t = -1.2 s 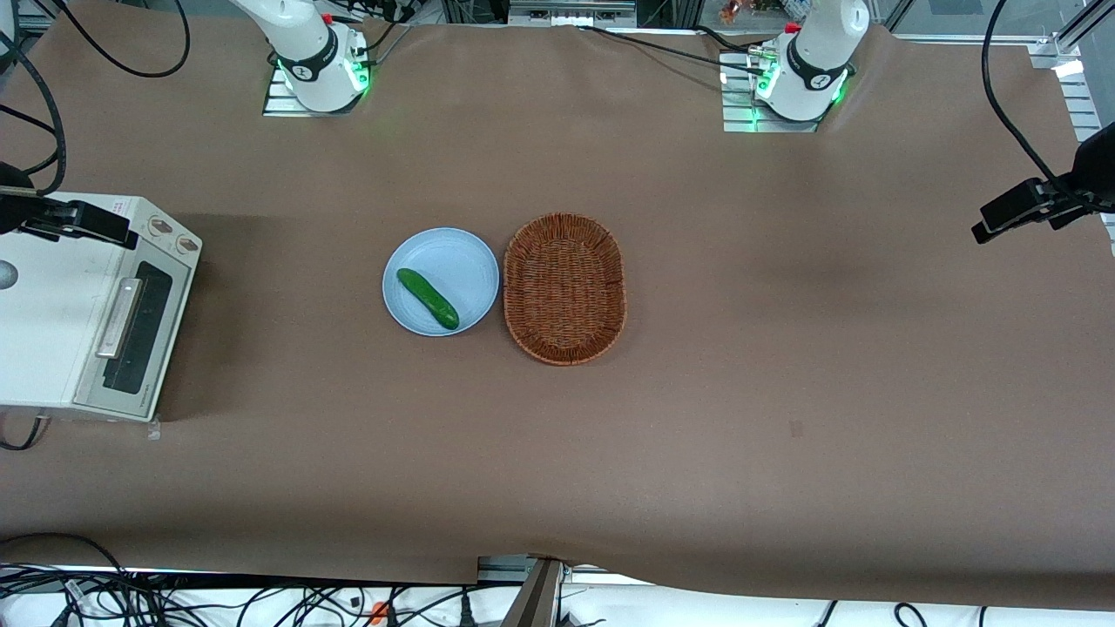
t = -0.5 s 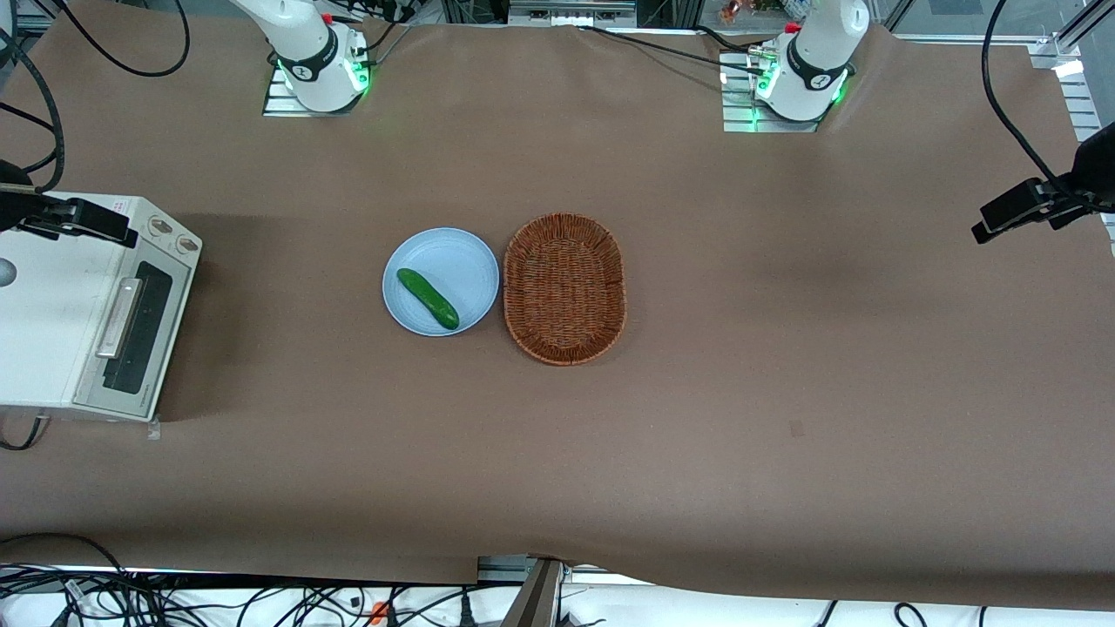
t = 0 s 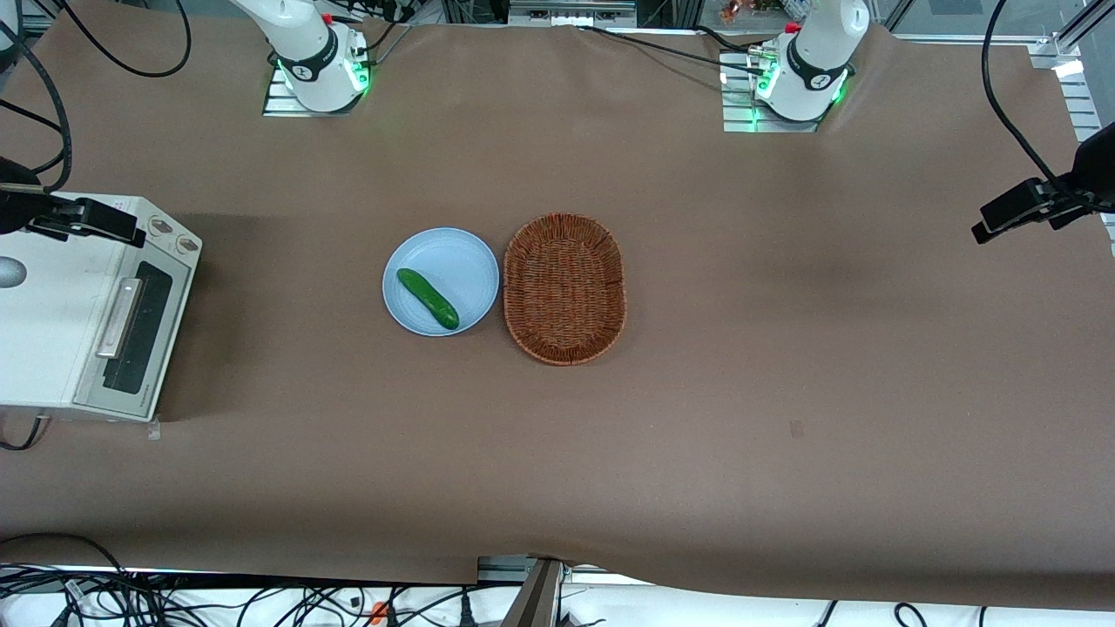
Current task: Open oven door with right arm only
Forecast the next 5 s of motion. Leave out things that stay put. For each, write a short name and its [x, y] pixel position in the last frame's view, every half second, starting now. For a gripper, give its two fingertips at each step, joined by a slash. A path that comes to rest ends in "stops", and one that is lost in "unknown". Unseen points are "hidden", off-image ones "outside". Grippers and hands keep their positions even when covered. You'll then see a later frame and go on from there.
gripper: [70, 234]/[139, 240] [75, 234]/[143, 240] [118, 233]/[181, 237] [173, 240]/[219, 243] [197, 261]/[203, 261] [164, 272]/[165, 272] [135, 290]/[136, 290] [120, 297]/[120, 297] [120, 299]/[121, 299] [132, 302]/[132, 302] [167, 308]/[167, 308]

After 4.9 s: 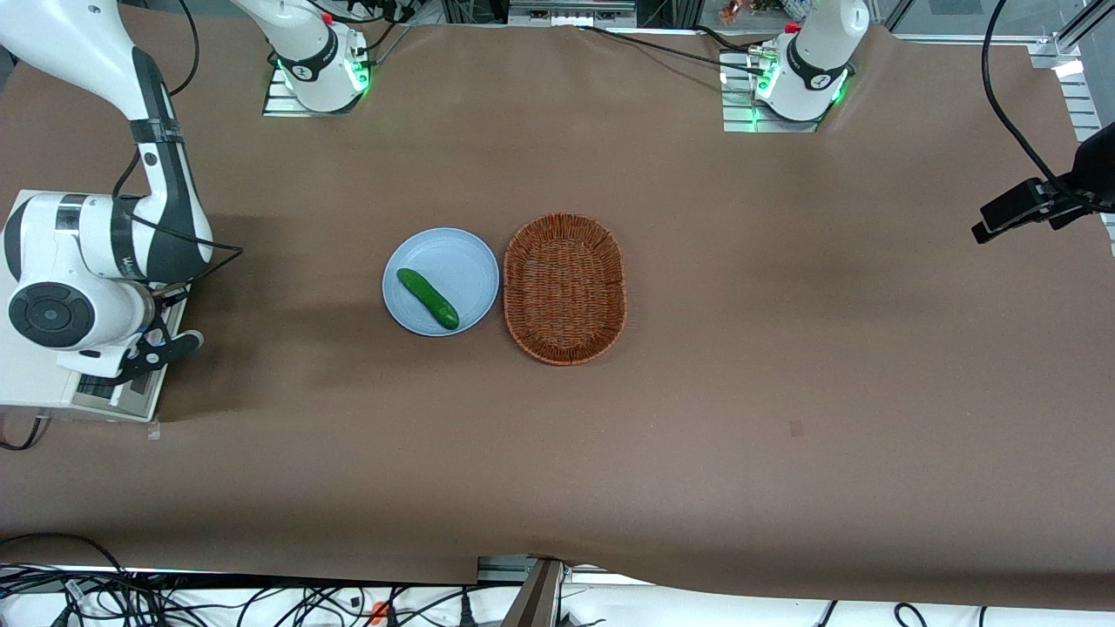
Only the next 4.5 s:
oven door with glass window: [152, 329] [174, 333] [199, 339] [212, 345] stops
gripper: [158, 306]/[158, 306] [203, 317]/[203, 317] [246, 331]/[246, 330] [262, 337]/[263, 337] [266, 340]/[266, 340] [266, 337]/[266, 337] [258, 337]/[261, 337] [200, 335]/[238, 329] [126, 297]/[182, 287] [54, 256]/[119, 253]

